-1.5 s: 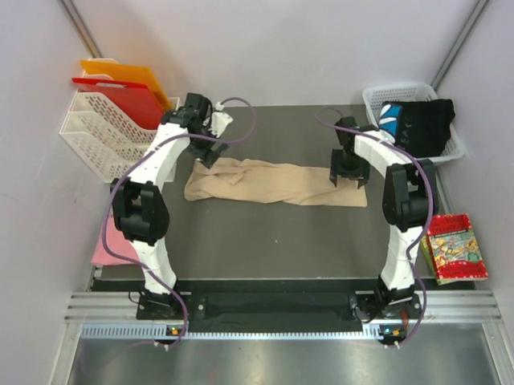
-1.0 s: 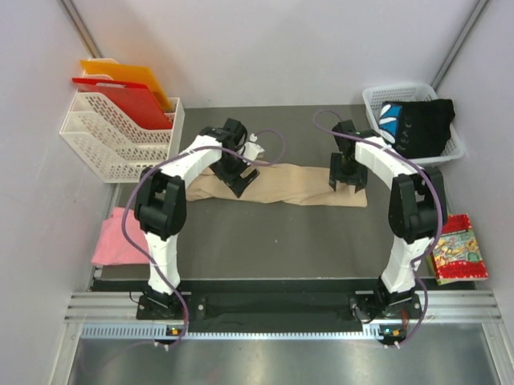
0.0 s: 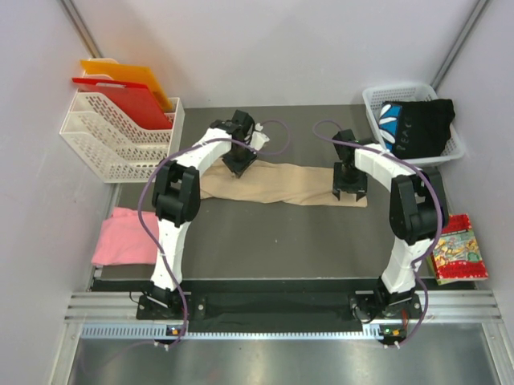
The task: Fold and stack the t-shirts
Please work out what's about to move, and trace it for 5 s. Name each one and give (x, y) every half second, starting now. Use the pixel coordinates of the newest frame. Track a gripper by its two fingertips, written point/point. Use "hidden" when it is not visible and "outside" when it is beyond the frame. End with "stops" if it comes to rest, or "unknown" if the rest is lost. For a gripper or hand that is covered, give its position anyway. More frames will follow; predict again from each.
robot's left gripper: (234, 172)/(240, 177) (239, 174)/(253, 190) (224, 183)/(241, 200) (204, 192)/(223, 207) (202, 194)/(220, 207) (190, 196)/(209, 210) (196, 153)/(216, 169) (212, 183)/(229, 198) (205, 183)/(223, 197) stops
robot's right gripper: (341, 198)/(356, 199) (339, 198)/(358, 199) (340, 180)/(360, 182) (354, 187)/(373, 191) (355, 188)/(372, 193) (346, 186)/(371, 193) (362, 181)/(388, 191) (362, 191)/(384, 204) (359, 185)/(378, 197) (353, 183)/(370, 194) (355, 187)/(356, 188)

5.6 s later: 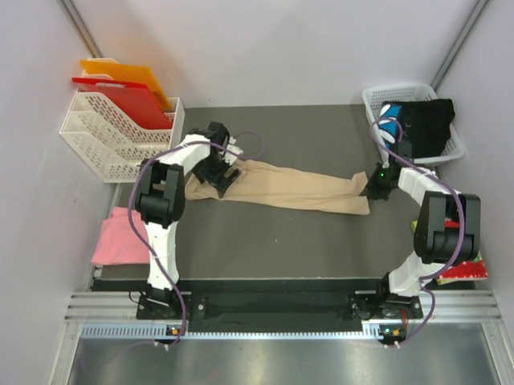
beige t-shirt: (276, 187) (292, 193) (281, 189) (273, 190) stops
robot's left gripper: (203, 184)/(221, 197) (209, 178)/(226, 190) (201, 172)/(219, 185) (196, 176)/(214, 189) stops
robot's right gripper: (363, 195)/(364, 196) (381, 207)/(381, 207) (346, 166)/(346, 166) (300, 184)/(302, 184) (266, 195)/(289, 193) (277, 182)/(300, 176) (297, 193)/(318, 190) (274, 205)/(294, 201) (293, 172)/(311, 174) (290, 184)/(307, 184) (303, 184)/(304, 184)

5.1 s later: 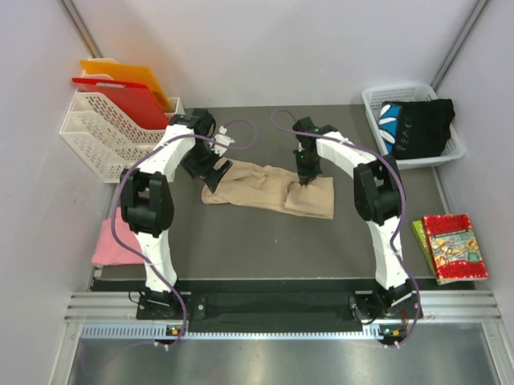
beige t-shirt: (269, 190) (269, 189) (269, 188) (269, 188) (269, 188) (267, 189) (298, 192) (303, 181) (286, 187) (282, 190) (280, 192)
robot's left gripper: (196, 178)/(214, 192) (198, 180)/(216, 194) (198, 180)/(216, 194) (199, 179)/(217, 193) (200, 175)/(218, 190) (198, 175)/(216, 190) (197, 176)/(215, 191) (192, 175)/(210, 190) (185, 179)/(204, 193) (185, 179)/(204, 193) (192, 165)/(211, 179)
robot's right gripper: (304, 184)/(305, 184) (302, 175)/(307, 175) (317, 174)/(343, 178) (329, 197)/(350, 206) (318, 188)/(331, 197) (317, 198)/(317, 198) (353, 198)/(354, 199) (337, 155)/(337, 155) (279, 183)/(280, 183) (249, 200)/(272, 195) (280, 162)/(295, 174)

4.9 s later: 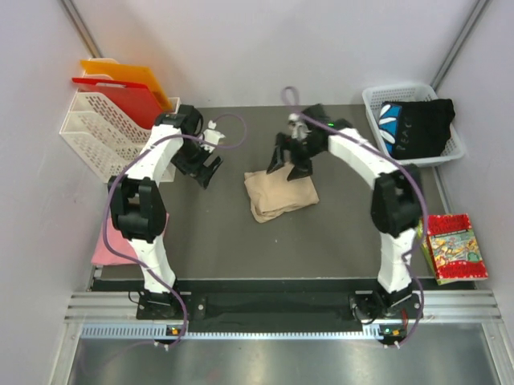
beige t-shirt: (280, 192) (280, 192) (280, 192) (280, 192) (280, 192) (280, 192) (280, 192) (282, 192) (279, 193) (227, 213) (201, 212)
robot's left gripper: (188, 174)/(207, 188) (195, 168)/(214, 182) (201, 173)/(221, 183) (229, 195)/(248, 192) (241, 197)/(259, 188) (245, 197)/(266, 191) (249, 196)/(269, 189) (261, 191)/(275, 186) (264, 190)/(266, 189) (211, 206)/(214, 207) (191, 194)/(193, 196)
robot's right gripper: (268, 174)/(287, 180) (259, 184)/(269, 197) (261, 190)/(272, 201) (275, 161)/(285, 171) (281, 182)/(293, 193) (281, 179)/(292, 191) (282, 182)/(291, 194) (282, 183)/(292, 194) (283, 181)/(292, 193) (305, 160)/(313, 173) (305, 160)/(313, 174)

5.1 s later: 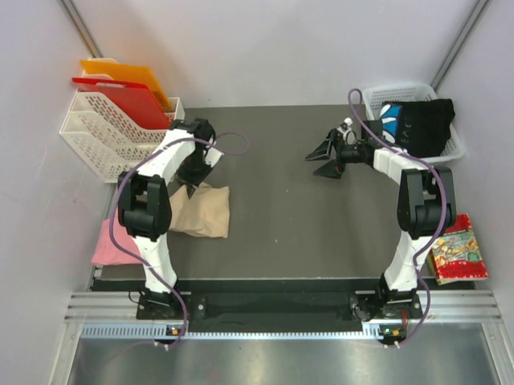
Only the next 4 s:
beige t-shirt: (198, 211) (161, 209) (142, 237) (127, 251) (118, 259) (121, 255) (123, 252) stops
robot's left gripper: (187, 196)/(189, 197) (154, 193)/(157, 195) (123, 236)/(126, 238) (88, 249)/(116, 256) (87, 224)/(117, 232) (119, 265)/(144, 269) (128, 237)/(152, 242) (128, 182)/(154, 188) (148, 161)/(174, 169)
robot's right gripper: (305, 159)/(313, 173) (305, 159)/(313, 173) (304, 159)/(312, 172) (304, 162)/(312, 175) (305, 164)/(312, 177) (304, 165)/(312, 178) (305, 166)/(314, 179) (306, 163)/(317, 176) (314, 162)/(330, 171)

